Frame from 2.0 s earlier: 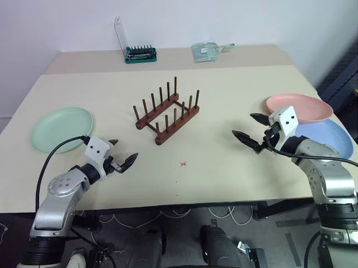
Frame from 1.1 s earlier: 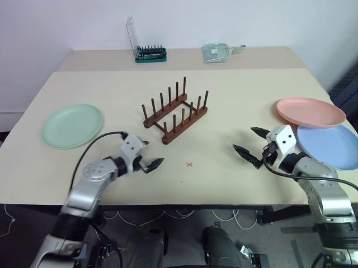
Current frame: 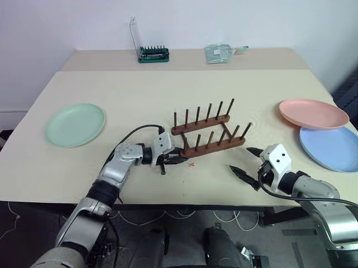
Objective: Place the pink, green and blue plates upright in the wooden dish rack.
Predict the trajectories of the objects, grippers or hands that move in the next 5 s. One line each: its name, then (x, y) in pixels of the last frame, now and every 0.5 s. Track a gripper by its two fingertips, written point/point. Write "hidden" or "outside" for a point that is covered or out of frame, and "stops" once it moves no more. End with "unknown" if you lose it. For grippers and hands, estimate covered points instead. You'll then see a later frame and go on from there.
wooden dish rack: (209, 131) (208, 129) (213, 130) (210, 121) (210, 119) (209, 118) (209, 118) (208, 118) (214, 119) stops
pink plate: (314, 114) (309, 112) (316, 115) (312, 114) (310, 113) (310, 112) (317, 104) (298, 40) (239, 58) (244, 82) (246, 99)
blue plate: (333, 149) (329, 146) (336, 150) (332, 149) (329, 147) (329, 146) (329, 146) (328, 142) (335, 145) stops
left gripper: (184, 150)/(189, 159) (173, 141)/(180, 160) (187, 165)/(188, 167) (187, 142)/(189, 144) (183, 139)/(185, 141) (207, 151)/(208, 152) (205, 149)/(205, 151) (204, 142)/(204, 143) (190, 135)/(191, 137) (191, 138)/(192, 140) (192, 140)/(192, 141)
right gripper: (246, 148)/(229, 165) (246, 145)/(228, 162) (234, 152)/(232, 154) (235, 140)/(233, 141) (240, 141)/(238, 143) (309, 112)/(300, 122) (315, 118)/(313, 121) (294, 68)/(284, 73) (239, 74)/(235, 75) (245, 90)/(241, 91) (263, 90)/(247, 96)

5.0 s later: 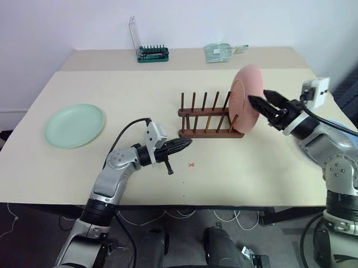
pink plate: (246, 99) (238, 97) (248, 100) (245, 100) (241, 98) (241, 98) (241, 98) (242, 98) (239, 97) stops
green plate: (74, 126) (68, 129) (77, 123) (73, 127) (139, 87) (175, 75) (175, 75) (177, 47) (208, 66) (214, 81) (213, 96)
left gripper: (192, 140)/(192, 141) (135, 90)/(147, 95) (32, 129)/(44, 133) (49, 140)/(53, 143) (107, 80)/(110, 82) (138, 61)/(142, 62) (139, 61)/(143, 62) (51, 54)/(69, 48) (146, 125)/(156, 133) (166, 138)/(175, 148) (168, 137)/(176, 148)
right gripper: (263, 90)/(247, 96) (288, 74)/(268, 90) (200, 127)/(192, 148) (205, 128)/(196, 149) (191, 102)/(183, 131) (175, 96)/(174, 125) (177, 108)/(180, 113) (177, 84)/(172, 88) (207, 79)/(202, 80) (217, 83)/(208, 84) (223, 88)/(205, 91)

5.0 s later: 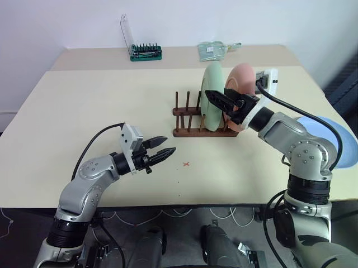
green plate: (213, 96) (215, 98) (217, 98) (217, 98) (215, 98) (214, 98) (213, 97) (217, 98) (223, 99) stops
blue plate: (327, 142) (329, 143) (331, 144) (334, 142) (299, 119) (242, 97) (185, 75) (186, 88) (186, 98) stops
left gripper: (168, 137)/(176, 148) (171, 138)/(179, 148) (178, 141)/(186, 152) (176, 141)/(184, 152) (175, 140)/(183, 151) (174, 138)/(182, 149) (173, 136)/(182, 146) (174, 135)/(182, 146) (174, 135)/(182, 146) (181, 140)/(188, 152) (182, 143)/(190, 156)
right gripper: (223, 88)/(205, 91) (247, 93)/(229, 105) (311, 129)/(290, 143) (314, 143)/(308, 149) (284, 124)/(280, 126) (235, 98)/(231, 100) (186, 73)/(182, 73) (196, 72)/(187, 75) (208, 68)/(194, 74) (235, 103)/(230, 107) (237, 112)/(234, 115)

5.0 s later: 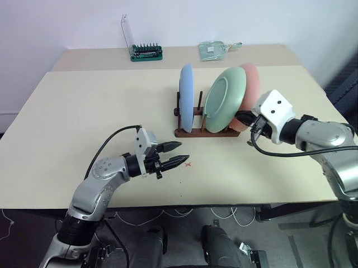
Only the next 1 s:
green plate: (225, 99) (215, 98) (213, 98)
left gripper: (182, 143)/(190, 156) (176, 138)/(184, 149) (115, 139)/(125, 146)
right gripper: (237, 112)/(234, 115) (237, 123)/(234, 126) (268, 147)/(267, 150)

